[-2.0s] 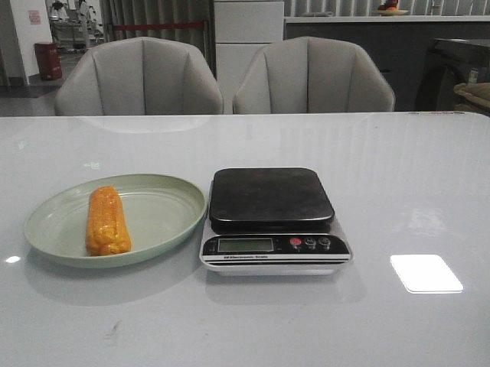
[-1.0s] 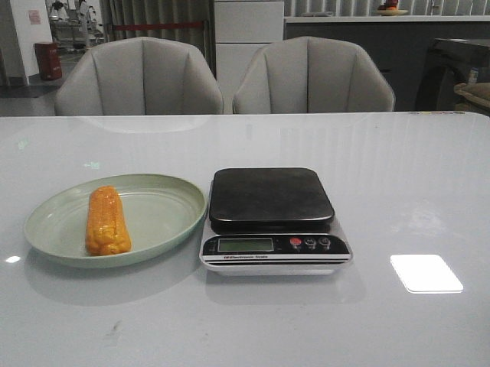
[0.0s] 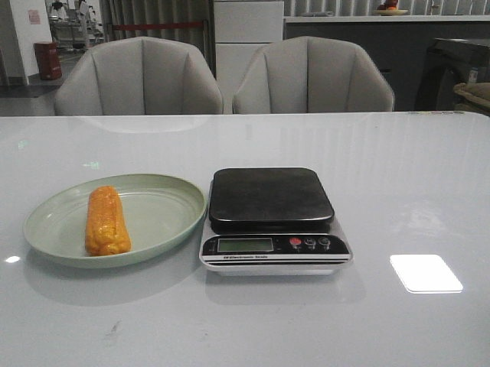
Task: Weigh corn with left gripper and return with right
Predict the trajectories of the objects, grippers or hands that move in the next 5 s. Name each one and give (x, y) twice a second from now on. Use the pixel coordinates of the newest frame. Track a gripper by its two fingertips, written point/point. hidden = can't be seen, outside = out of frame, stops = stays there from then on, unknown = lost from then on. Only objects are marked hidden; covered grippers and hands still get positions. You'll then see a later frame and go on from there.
orange corn cob: (107, 221) (107, 221) (107, 221) (117, 214) (163, 181) (248, 164) (276, 182) (280, 187) stops
robot's left gripper: outside outside outside/(41, 142) (87, 214)/(140, 212) (143, 220)/(169, 219) (257, 169)/(283, 165) (270, 205)/(317, 200) (248, 132)/(288, 126) (114, 46)/(148, 40) outside outside

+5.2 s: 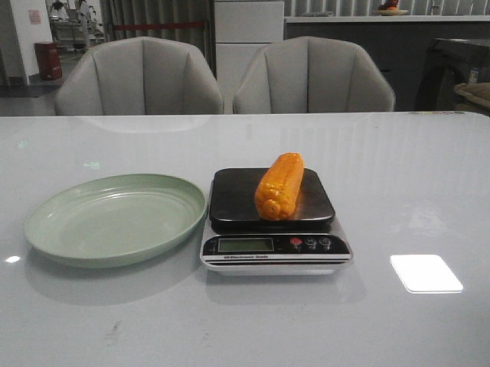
orange corn cob: (280, 187) (280, 187) (280, 187) (280, 187) (280, 187) (262, 174) (191, 182) (137, 206) (127, 218) stops
robot's right gripper: outside outside outside (289, 87)/(355, 102) (258, 149)/(316, 162) (253, 218)/(296, 222) (149, 176)/(194, 183) (98, 242)/(148, 249) (114, 210)/(170, 215) (218, 84)/(271, 86) outside

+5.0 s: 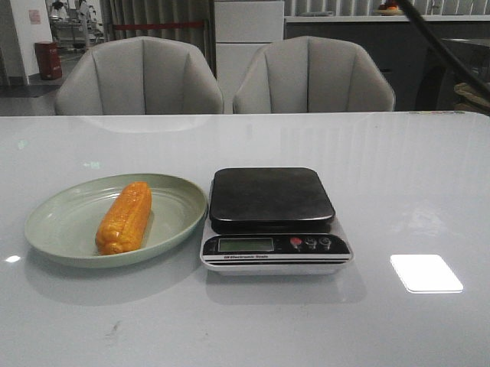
robot's right gripper: outside (390, 5)/(452, 19) outside outside outside outside outside outside outside outside outside

